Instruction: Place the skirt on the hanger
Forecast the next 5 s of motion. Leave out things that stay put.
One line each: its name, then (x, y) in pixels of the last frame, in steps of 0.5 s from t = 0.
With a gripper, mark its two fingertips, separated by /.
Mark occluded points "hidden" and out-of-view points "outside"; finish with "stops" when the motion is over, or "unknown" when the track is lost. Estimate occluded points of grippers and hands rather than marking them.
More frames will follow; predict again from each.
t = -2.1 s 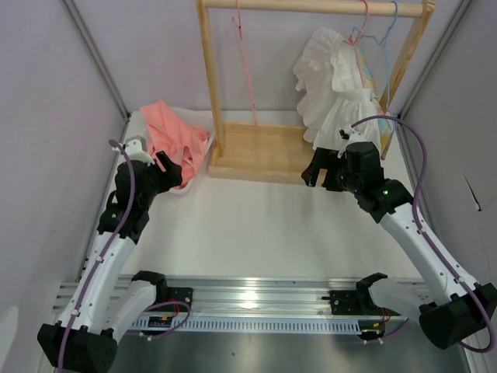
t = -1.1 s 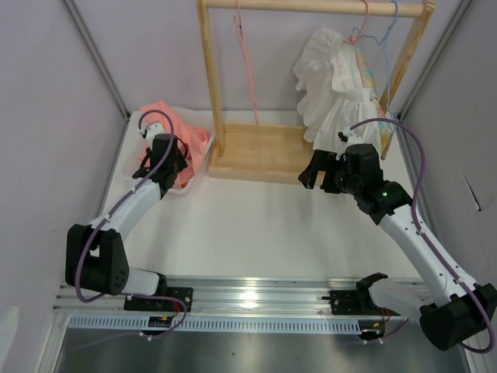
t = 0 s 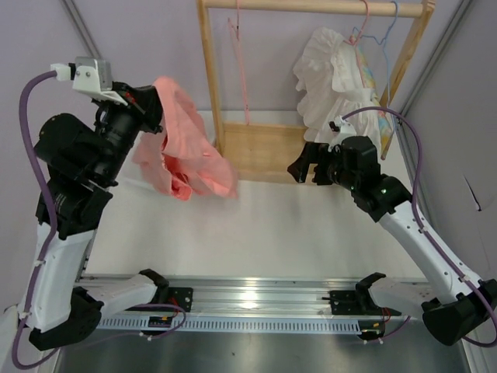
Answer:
pink skirt: (183, 148) (227, 189) (254, 215) (269, 230) (269, 230) (269, 230) (269, 230) (269, 228) (266, 223) (264, 206) (270, 192)
robot's left gripper: (166, 84)/(166, 84) (250, 126)/(250, 126) (275, 175)/(282, 177) (241, 172)/(256, 175) (217, 208)/(230, 209) (218, 210)/(231, 211) (224, 200)/(237, 202) (238, 190)/(238, 190) (239, 174)/(239, 174) (228, 152)/(228, 152) (234, 140)/(234, 140)
robot's right gripper: (289, 168)/(314, 168) (294, 169)/(319, 169) (292, 187)/(317, 186) (274, 208)/(299, 205) (270, 200)/(296, 201) (270, 198)/(294, 200) (281, 199)/(296, 201) (293, 195)/(293, 195) (299, 172)/(299, 172) (297, 147)/(297, 147) (286, 114)/(286, 114)

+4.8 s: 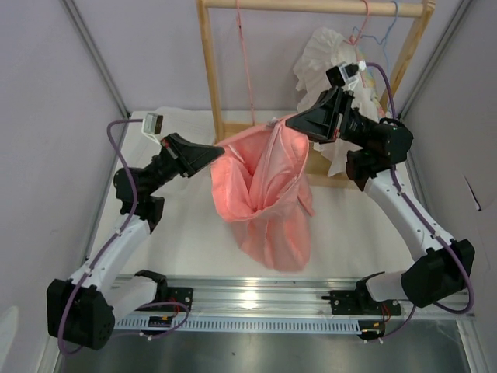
pink skirt: (266, 189) (276, 198) (275, 218) (259, 207) (260, 217) (260, 222) (261, 223) (262, 222) stops
robot's left gripper: (223, 147)/(223, 147) (251, 148)/(251, 148) (234, 176)/(241, 176) (218, 178)/(218, 178) (224, 210)/(224, 210) (225, 225)/(228, 225) (222, 222)/(230, 222) (227, 225)/(227, 225) (231, 241)/(238, 241) (241, 225)/(250, 227) (238, 228)/(248, 231)
robot's right gripper: (289, 120)/(289, 120) (262, 110)/(262, 110) (277, 149)/(277, 149) (263, 139)/(263, 139) (299, 221)/(299, 221) (289, 233)/(308, 233) (291, 258)/(295, 258) (303, 250)/(303, 250) (297, 221)/(303, 222) (304, 238)/(317, 240) (301, 245)/(304, 245)

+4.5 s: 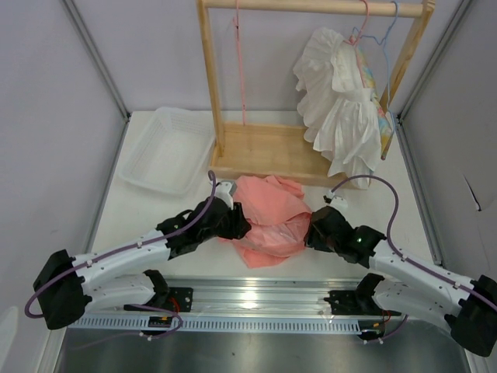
pink skirt: (264, 219) (263, 219) (262, 220) (262, 220) (262, 220) (262, 220) (262, 220) (262, 220) (271, 237) (274, 244) (274, 244)
pink wire hanger: (240, 64) (240, 64) (239, 64) (239, 64) (238, 64) (240, 61) (241, 58) (231, 70) (215, 102) (215, 98) (217, 77)
wooden clothes rack: (304, 93) (304, 93) (304, 93) (304, 93) (304, 93) (304, 93) (304, 93) (304, 97) (277, 106) (266, 106) (266, 102)
white plastic basket: (168, 151) (168, 151) (168, 151) (168, 151) (168, 151) (168, 151) (168, 151) (168, 152) (156, 151) (151, 150) (151, 150)
white ruffled skirt on pink hanger: (339, 103) (339, 103) (339, 103) (339, 103) (339, 103) (339, 103) (339, 103) (339, 105) (322, 107) (305, 97) (301, 90)
pastel patterned garment on blue hanger: (372, 92) (372, 92) (372, 92) (372, 92) (372, 92) (372, 92) (372, 92) (372, 98) (349, 94) (333, 87) (333, 83)
robot's left gripper: (241, 224)/(250, 226) (238, 228)/(249, 232) (240, 203)/(253, 207) (214, 102)/(236, 101) (235, 35)/(258, 30) (230, 37)/(240, 35) (238, 26)/(238, 26) (232, 42)/(232, 42) (210, 80)/(210, 80) (216, 62)/(216, 62) (214, 41)/(214, 41)
robot's right gripper: (305, 239)/(317, 241) (301, 246)/(305, 247) (306, 254)/(309, 255) (295, 237)/(310, 239) (296, 225)/(312, 227) (300, 223)/(317, 225) (302, 222)/(319, 224) (304, 220)/(321, 222) (293, 235)/(303, 235) (293, 234)/(303, 234) (294, 232)/(304, 232)

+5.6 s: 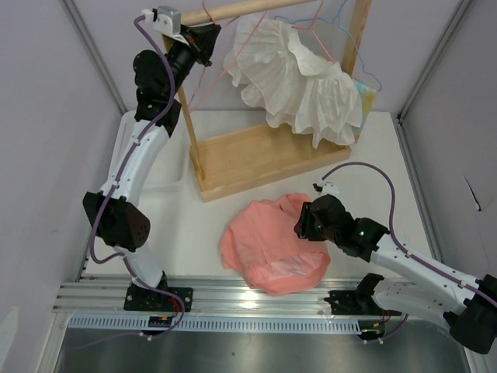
pink wire hanger: (220, 51) (217, 85) (210, 146) (220, 210) (218, 226) (218, 243) (219, 251) (220, 256) (223, 261) (228, 262) (233, 262)
white ruffled skirt on pink hanger: (297, 81) (302, 86) stops
robot's left gripper: (218, 25)/(218, 25) (214, 67)/(214, 67) (208, 124)/(208, 124) (221, 191)/(221, 191) (222, 207)/(222, 207) (223, 223)/(223, 223) (219, 223)/(219, 223) (218, 232)/(218, 232) (228, 242)/(228, 242) (239, 238)/(239, 238) (242, 239)/(242, 239)
robot's right gripper: (295, 228)/(306, 228) (295, 227)/(305, 227) (290, 237)/(300, 236) (295, 255)/(304, 253) (290, 264)/(299, 260) (283, 272)/(291, 268) (289, 275)/(295, 272) (291, 271)/(292, 271) (293, 266)/(293, 266) stops

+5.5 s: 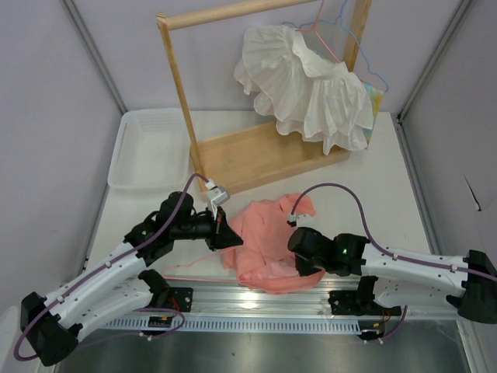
robot's right gripper: (297, 267)/(297, 267) (299, 267)/(299, 267) (299, 267)/(299, 267) (299, 267)/(299, 267) (299, 268)/(300, 267) (301, 268)/(302, 268) (305, 271)/(308, 270) (307, 282)/(311, 281) (309, 287)/(312, 287) (310, 285)/(310, 285) (312, 281)/(312, 281)

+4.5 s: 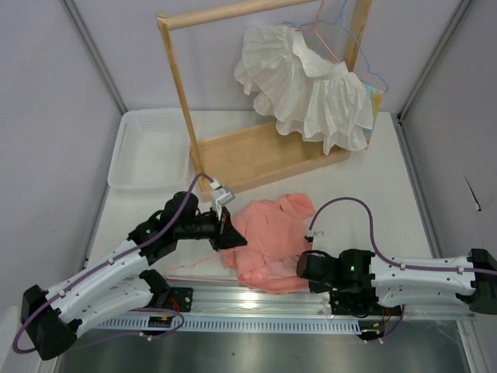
pink wire hanger: (241, 263) (247, 262) (246, 264) (248, 266) (252, 268) (256, 270) (261, 270) (265, 271) (269, 272) (274, 273) (277, 274)
robot's left gripper: (247, 242)/(247, 242) (253, 242)/(253, 242) (251, 244)/(251, 244) (253, 248)/(253, 248) (257, 248)/(257, 248) (262, 250)/(262, 250) (267, 250)/(267, 250) (271, 250)/(271, 250) (273, 254)/(273, 254) (275, 255)/(275, 255) (282, 254)/(282, 254)
robot's right gripper: (310, 285)/(310, 285) (312, 281)/(312, 281) (313, 280)/(313, 280) (312, 278)/(312, 278) (312, 277)/(312, 277) (309, 274)/(309, 274) (308, 273)/(308, 273) (307, 273)/(307, 273) (305, 273)/(314, 272) (305, 266)/(323, 265) (283, 248)/(301, 244)

